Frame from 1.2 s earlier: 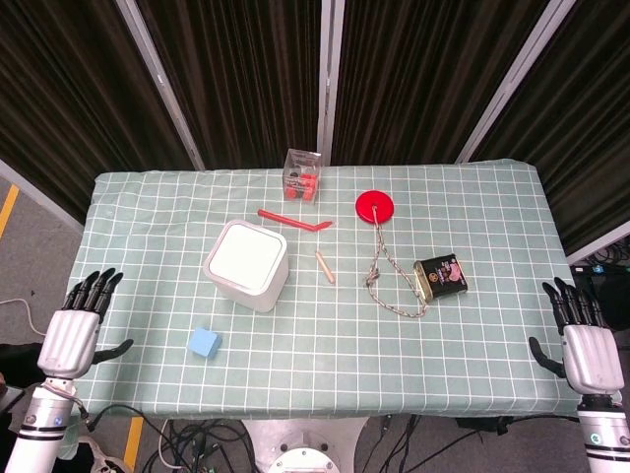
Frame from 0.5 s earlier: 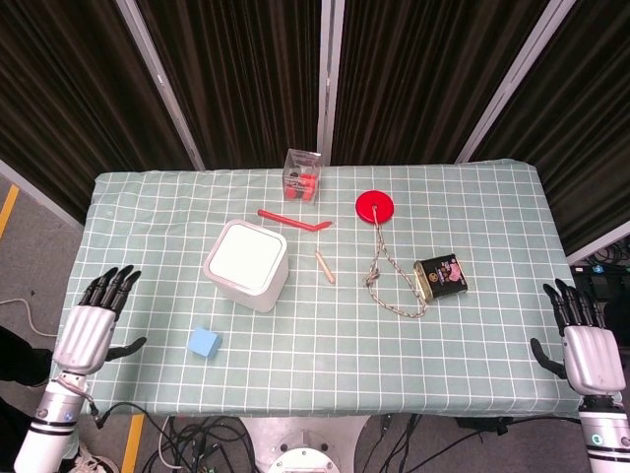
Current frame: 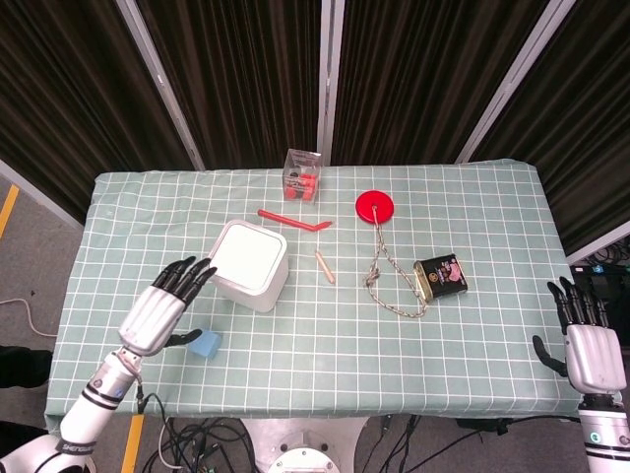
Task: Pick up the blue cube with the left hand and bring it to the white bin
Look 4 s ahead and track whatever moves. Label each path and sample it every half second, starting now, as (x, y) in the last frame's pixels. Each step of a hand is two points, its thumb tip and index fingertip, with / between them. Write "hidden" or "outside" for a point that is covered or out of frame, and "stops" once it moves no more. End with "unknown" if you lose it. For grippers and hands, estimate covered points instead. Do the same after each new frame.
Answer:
blue cube: (205, 343) (205, 343) (205, 343) (205, 343) (205, 343) (203, 348) (182, 317) (203, 280) (246, 271)
white bin lid: (245, 256) (245, 256) (245, 254) (253, 233) (255, 226) stops
left hand: (201, 331)/(216, 269) (218, 331)/(241, 273) (220, 328)/(242, 269) (193, 344)/(210, 280) (194, 367)/(214, 310) (201, 364)/(213, 331) (185, 332)/(187, 302) (206, 297)/(208, 264) (209, 285)/(209, 232)

